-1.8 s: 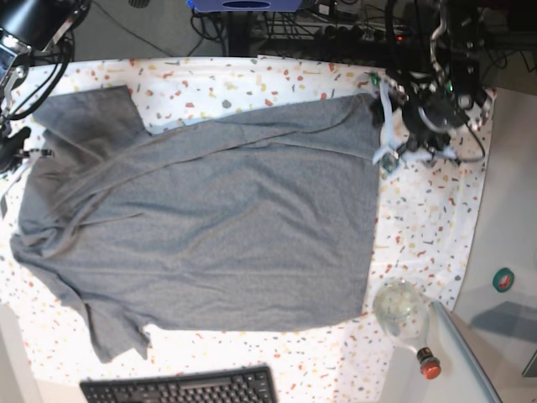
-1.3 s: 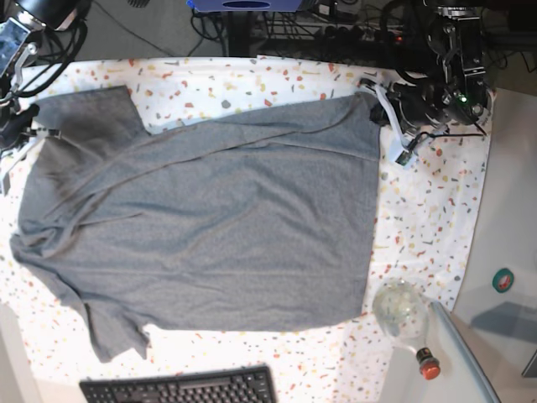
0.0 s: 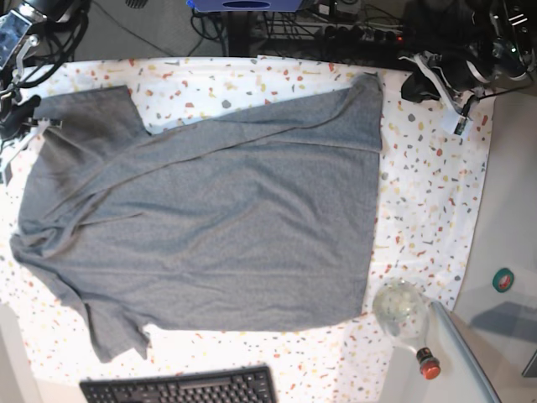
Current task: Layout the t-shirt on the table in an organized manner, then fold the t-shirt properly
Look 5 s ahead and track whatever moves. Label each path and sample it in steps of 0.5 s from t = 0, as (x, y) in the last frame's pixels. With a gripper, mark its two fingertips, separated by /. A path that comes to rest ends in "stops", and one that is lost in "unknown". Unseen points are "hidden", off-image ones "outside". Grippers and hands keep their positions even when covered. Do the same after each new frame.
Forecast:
grey t-shirt: (202, 218) (202, 218) (202, 218) (202, 218) (202, 218) (203, 218) (203, 218) (201, 216) (201, 216) (201, 216) (190, 225)
robot's left gripper: (405, 95)/(405, 95) (410, 96)/(383, 92) (380, 92)/(360, 89) (369, 91)/(368, 91) (373, 85)/(372, 85) (374, 91)/(373, 91) (374, 95)/(374, 95) (375, 95)/(374, 95) (375, 94)/(374, 94) (375, 92)/(374, 92) (386, 140)/(385, 139)
robot's right gripper: (22, 149)/(22, 149) (24, 147)/(24, 147) (24, 147)/(24, 147) (26, 146)/(19, 143) (50, 120)/(50, 120) (103, 122)/(103, 122) (85, 138)/(85, 138) (57, 123)/(39, 112) (69, 132)/(50, 121) (61, 124)/(61, 124) (15, 144)/(15, 144)

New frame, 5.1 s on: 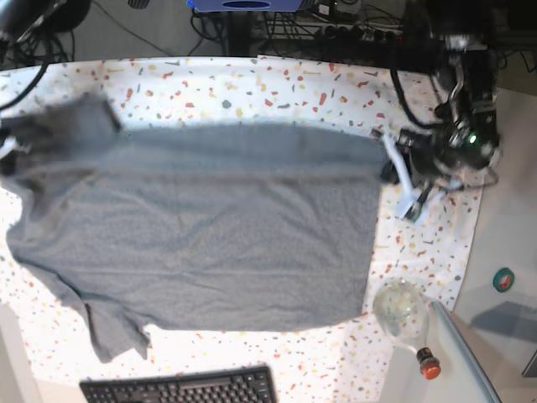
grey t-shirt: (188, 227) (172, 283) (126, 390) (145, 295) (159, 236) (159, 230) (159, 226) (159, 226) (159, 226) (185, 217) (201, 211)
robot's left gripper: (385, 174)/(383, 173) (336, 357)/(335, 356) outside (327, 211)/(325, 210) (345, 133)/(344, 132) (343, 117)/(342, 116) (350, 115)/(327, 100) (402, 175)/(401, 175) (328, 174)/(328, 174) (357, 162)/(357, 162) (398, 152)/(398, 152)
robot's right gripper: (8, 175)/(7, 175) outside outside (2, 197)/(1, 197) (9, 159)/(8, 159) outside outside outside outside (8, 155)/(7, 155) (14, 162)/(14, 162)

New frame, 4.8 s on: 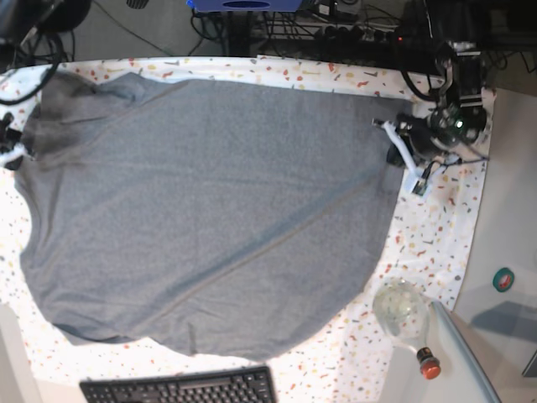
robot's left gripper: (391, 160)/(390, 160) (398, 147)/(398, 147) (396, 137)/(395, 137) (393, 140)/(393, 140) (426, 142)/(426, 142) (446, 104)/(423, 102) (410, 103)/(378, 98) (391, 106)/(372, 104) (375, 101)/(374, 101) stops
robot's right gripper: (14, 169)/(13, 169) (36, 169)/(36, 168) (30, 193)/(30, 193) (9, 225)/(8, 225) (22, 140)/outside (33, 101)/outside (37, 100)/(2, 92) (39, 93)/(4, 85) (53, 106)/(23, 96) (50, 112)/(20, 102) (41, 98)/(40, 97)

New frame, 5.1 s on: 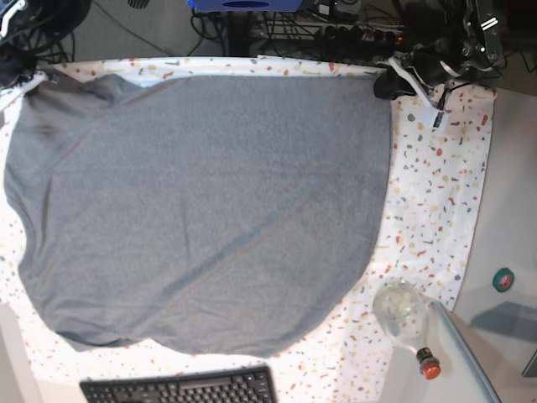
grey t-shirt: (195, 207) (194, 210) (190, 237) (186, 239) (190, 245) stops
robot's left gripper: (380, 94)/(378, 94) (385, 117)/(384, 117) (381, 170)/(380, 170) (371, 207)/(370, 207) (363, 208)/(362, 208) (364, 222)/(363, 222) (352, 220)/(351, 220) (354, 238)/(353, 238) (365, 236)/(347, 237) (397, 176)/(363, 186) (385, 188)/(355, 204)
robot's right gripper: (31, 94)/(30, 94) (23, 132)/(23, 131) (30, 197)/(29, 197) (45, 223)/(45, 223) (39, 246)/(39, 246) (46, 240)/(46, 240) (60, 254)/(59, 253) (63, 254)/(63, 253) (69, 255)/(57, 253) (42, 222)/(24, 218) (35, 169)/(23, 158)

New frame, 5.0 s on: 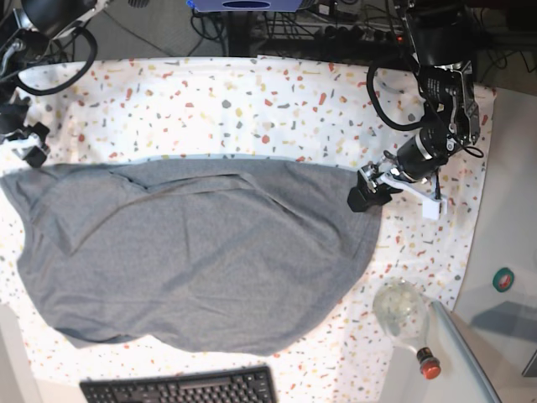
grey t-shirt: (190, 248) (191, 248) (192, 247) (193, 240) (195, 233) (180, 312) (170, 363) (180, 296) (189, 230) (194, 200) (200, 186)
robot's left gripper: (385, 188)/(355, 204) (361, 181)/(360, 181) (367, 179)/(366, 179) (368, 179)/(367, 179) (385, 171)/(383, 171) (385, 363)/(383, 363) outside (341, 318)/(339, 318) (362, 153)/(360, 153) (374, 112)/(373, 112) (390, 94)/(389, 94)
robot's right gripper: (35, 169)/(23, 158) (30, 180)/(25, 166) (19, 191)/(17, 176) (12, 187)/(11, 176) outside outside outside outside (2, 157)/(1, 156) (2, 129)/(1, 129) (12, 110)/(11, 110)

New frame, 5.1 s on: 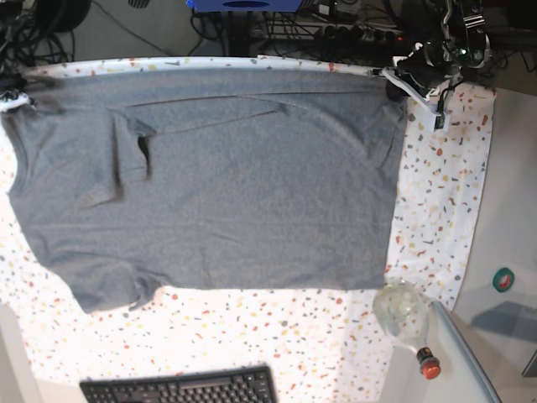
grey t-shirt: (201, 183) (202, 181) (200, 180) (199, 179) (199, 179) (199, 179) (199, 179) (204, 178) (210, 176) stops
robot's left gripper: (395, 95)/(393, 95) (397, 88)/(390, 89) (447, 93)/(433, 99) (390, 153)/(373, 153) (373, 134)/(373, 134) (379, 155)/(379, 155) (439, 154)/(439, 154) (435, 144)/(435, 144) stops
robot's right gripper: (12, 109)/(12, 109) (12, 104)/(12, 103) (10, 103)/(2, 96) outside outside outside (13, 212)/outside (24, 204)/(22, 203) (26, 187)/(25, 186) (46, 162)/(34, 154) (31, 230)/(18, 217)

